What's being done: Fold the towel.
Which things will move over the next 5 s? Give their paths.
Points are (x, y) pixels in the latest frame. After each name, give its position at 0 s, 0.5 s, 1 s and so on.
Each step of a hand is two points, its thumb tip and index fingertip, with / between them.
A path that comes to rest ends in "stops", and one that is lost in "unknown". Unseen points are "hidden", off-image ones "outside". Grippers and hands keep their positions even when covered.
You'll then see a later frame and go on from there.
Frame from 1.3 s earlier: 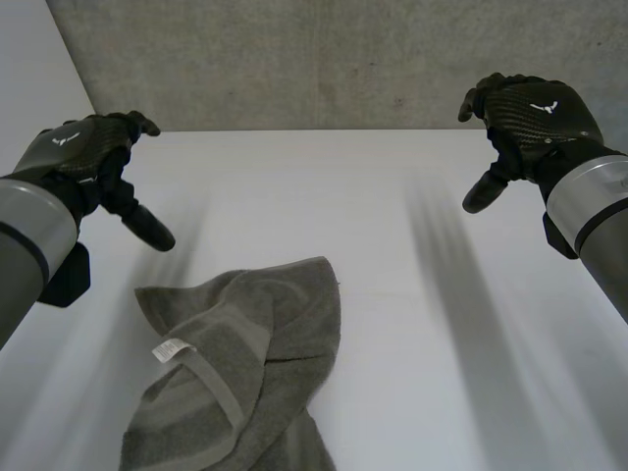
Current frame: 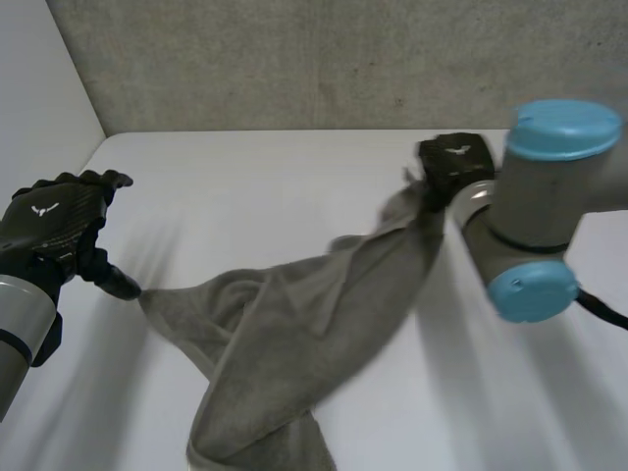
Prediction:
gray towel: (297, 332) (341, 322) (368, 314) (372, 310) (376, 306) (371, 247) (353, 106) (329, 160) (325, 220) (319, 227) (316, 231)
left five-fingered robot hand: (135, 293)/(129, 183) (218, 336)/(223, 231) (273, 356)/(284, 264) (286, 342)/(294, 273) (299, 328)/(305, 282) (306, 320)/(311, 287) outside (231, 154)/(222, 129) (210, 258)/(224, 222) (180, 282)/(194, 219) (170, 292)/(181, 216)
right five-fingered robot hand: (430, 204)/(423, 184) (456, 259)/(428, 210) (472, 281)/(435, 220) (471, 251)/(444, 205) (470, 222)/(453, 190) (470, 204)/(458, 182) outside (473, 145)/(460, 118) (496, 255)/(484, 230) (497, 261)/(488, 238) (496, 268)/(488, 245)

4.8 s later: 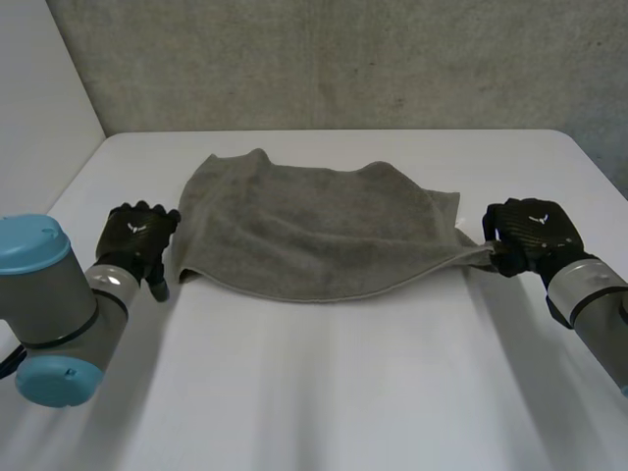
gray towel: (315, 231) (318, 233) (319, 229) (325, 180) (342, 223) (328, 71) (320, 112) (322, 203) (341, 238) (347, 248) (343, 250)
left five-fingered robot hand: (162, 296)/(177, 218) (182, 286)/(186, 214) (182, 265)/(181, 240) (128, 179)/(127, 148) (116, 121)/(122, 91) outside outside (142, 231)/(154, 199) (144, 214)/(162, 180) (195, 221)/(204, 182) (185, 254)/(179, 171)
right five-fingered robot hand: (498, 265)/(491, 242) (494, 273)/(485, 249) (494, 275)/(485, 251) (538, 184)/(529, 151) (572, 92)/(558, 57) outside outside (510, 229)/(489, 200) (549, 219)/(528, 190) (504, 233)/(488, 198) (514, 287)/(491, 230)

